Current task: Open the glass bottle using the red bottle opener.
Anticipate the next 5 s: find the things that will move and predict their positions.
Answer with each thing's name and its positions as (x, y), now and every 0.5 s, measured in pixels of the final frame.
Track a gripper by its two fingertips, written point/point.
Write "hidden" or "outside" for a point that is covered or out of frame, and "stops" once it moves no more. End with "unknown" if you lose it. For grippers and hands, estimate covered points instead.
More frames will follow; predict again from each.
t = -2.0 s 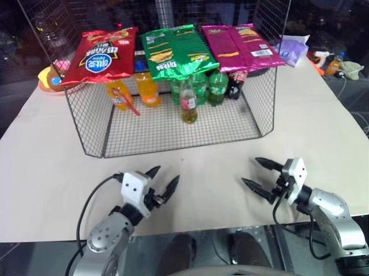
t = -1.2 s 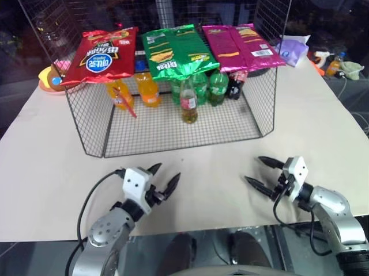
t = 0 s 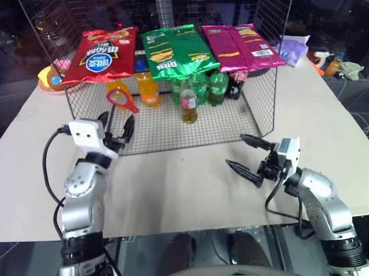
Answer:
left gripper: (108, 112)/(133, 114) (104, 97)/(129, 100) (108, 94)/(134, 96) (107, 94)/(133, 96) (104, 93)/(130, 96) (107, 91)/(132, 94) (110, 89)/(135, 92) (108, 88)/(134, 91) (105, 87)/(129, 89) (109, 88)/(125, 90) (111, 89)/(125, 90)

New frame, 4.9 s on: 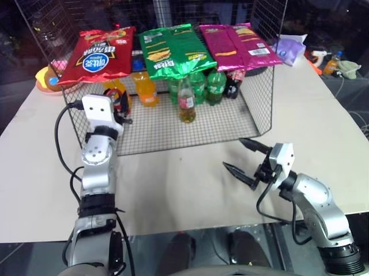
red bottle opener: (116, 99) (118, 100) (120, 100) (123, 100) (118, 97) (117, 96) (124, 102) (143, 114) (186, 121) (206, 134) (209, 139)
left gripper: (110, 89)/(125, 90) (116, 89)/(123, 90) (118, 90)/(124, 90) (121, 91)/(125, 89) (115, 89)/(119, 86) (114, 87)/(117, 84) (121, 93)/(124, 90) (142, 106)/(145, 103) (190, 113)/(194, 112) (211, 125)/(215, 126) (215, 131)/(219, 133)
right gripper: (239, 139)/(223, 162) (239, 139)/(223, 162) (239, 139)/(222, 162) (239, 139)/(222, 162) (239, 139)/(222, 162) (238, 139)/(222, 162) (239, 139)/(222, 161) (238, 137)/(222, 159) (225, 138)/(211, 162) (217, 144)/(203, 167) (217, 149)/(210, 159)

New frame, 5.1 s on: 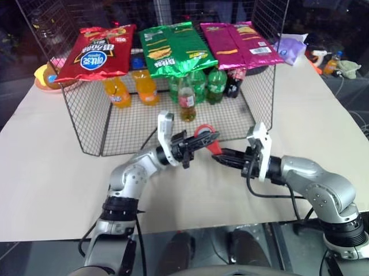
red bottle opener: (209, 140) (202, 139) (233, 128) (235, 126) (237, 126) (236, 131) (234, 133) (236, 127) stops
glass bottle with amber liquid: (186, 99) (186, 99) (187, 99) (188, 99) (187, 99) (187, 99) (180, 111) (182, 139) (184, 144) stops
red and silver bottle cap: hidden hidden hidden hidden hidden hidden (172, 85) (175, 112) (179, 121) (184, 126) (182, 125)
left gripper: (216, 132)/(220, 133) (211, 124)/(219, 134) (176, 101)/(198, 116) (175, 87)/(197, 101) (178, 86)/(200, 99) (180, 88)/(198, 98) (174, 104)/(194, 113) (176, 131)/(197, 144) (177, 133)/(199, 147) (178, 129)/(202, 148) (178, 125)/(203, 144)
right gripper: (217, 150)/(212, 156) (210, 148)/(205, 155) (238, 139)/(233, 143) (239, 137)/(235, 141) (241, 136)/(237, 140) (242, 141)/(237, 144) (239, 142)/(234, 145) (240, 137)/(236, 140) stops

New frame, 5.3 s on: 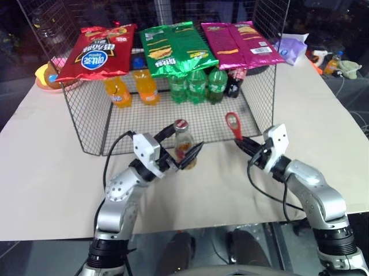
red bottle opener: (235, 126) (234, 126) (234, 125) (233, 124) (222, 119) (206, 116) (199, 120) (195, 122) (195, 121) (197, 119) (196, 118)
red and silver bottle cap: (180, 124) (180, 124) (180, 125) (181, 125) (181, 125) (183, 123) (184, 122) (184, 122) (187, 121) (189, 119) (189, 118)
right gripper: (239, 137)/(234, 140) (239, 136)/(234, 139) (239, 135)/(235, 139) (238, 133)/(233, 137) (229, 126)/(224, 131) (216, 117)/(212, 122) (210, 118)/(208, 125) (206, 119)/(205, 128) (207, 116)/(207, 126) (209, 113)/(209, 123) (209, 110)/(210, 119)

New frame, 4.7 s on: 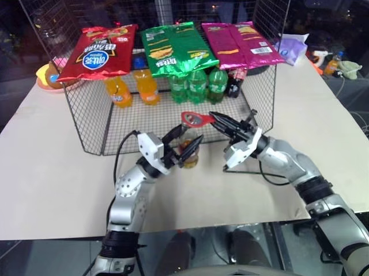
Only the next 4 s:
red bottle opener: (197, 119) (196, 117) (195, 113) (202, 104) (206, 98) (209, 96) (221, 112) (235, 138) (238, 157)
red and silver bottle cap: (189, 119) (189, 117) (190, 117) (206, 173) (217, 193) stops
left gripper: (184, 124)/(204, 135) (184, 124)/(204, 135) (184, 124)/(204, 135) (184, 123)/(203, 134) (182, 123)/(204, 135) (178, 125)/(205, 138) (175, 135)/(201, 152) (172, 149)/(193, 167) (168, 155)/(188, 175)
right gripper: (209, 113)/(210, 122) (209, 108)/(210, 118) (210, 102)/(212, 114) (217, 95)/(217, 106) (221, 91)/(220, 103) (223, 91)/(222, 102) (233, 110)/(230, 119) (244, 137)/(240, 144) (251, 145)/(243, 159)

